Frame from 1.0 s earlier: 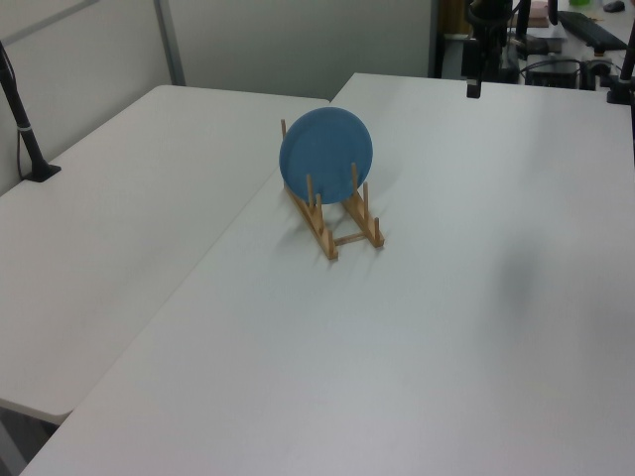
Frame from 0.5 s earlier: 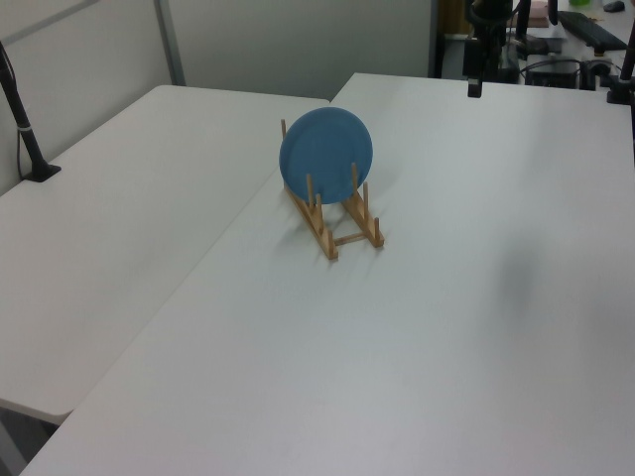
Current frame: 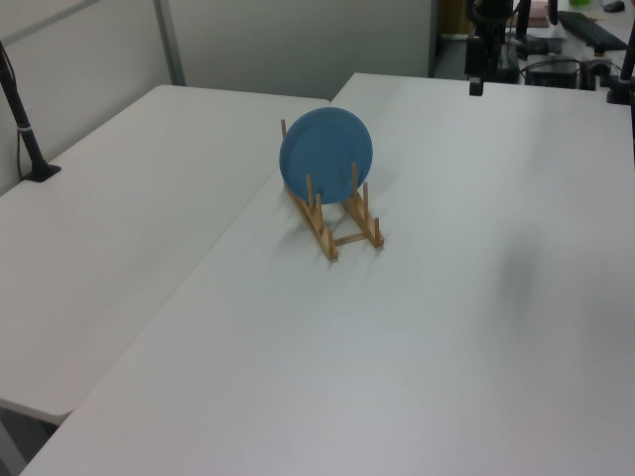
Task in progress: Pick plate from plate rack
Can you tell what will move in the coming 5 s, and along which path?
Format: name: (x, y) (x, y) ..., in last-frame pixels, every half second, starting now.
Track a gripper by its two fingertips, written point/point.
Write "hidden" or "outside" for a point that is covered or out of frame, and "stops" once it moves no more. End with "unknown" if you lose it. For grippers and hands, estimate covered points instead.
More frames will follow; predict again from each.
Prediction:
blue plate: (325, 156) (325, 156) (325, 156) (325, 156) (325, 156) (321, 143) (318, 105) (330, 120) (405, 171) (485, 224) (508, 253)
gripper: (490, 75)/(475, 95) (432, 71)/(420, 91) (377, 89)/(366, 112) (355, 110)/(347, 124) (349, 113)/(346, 120) (345, 100)/(343, 104) (347, 65)/(346, 68) (358, 80)/(356, 81) (405, 131)/(405, 133) (456, 191)/(458, 192) (468, 228)/(474, 229)

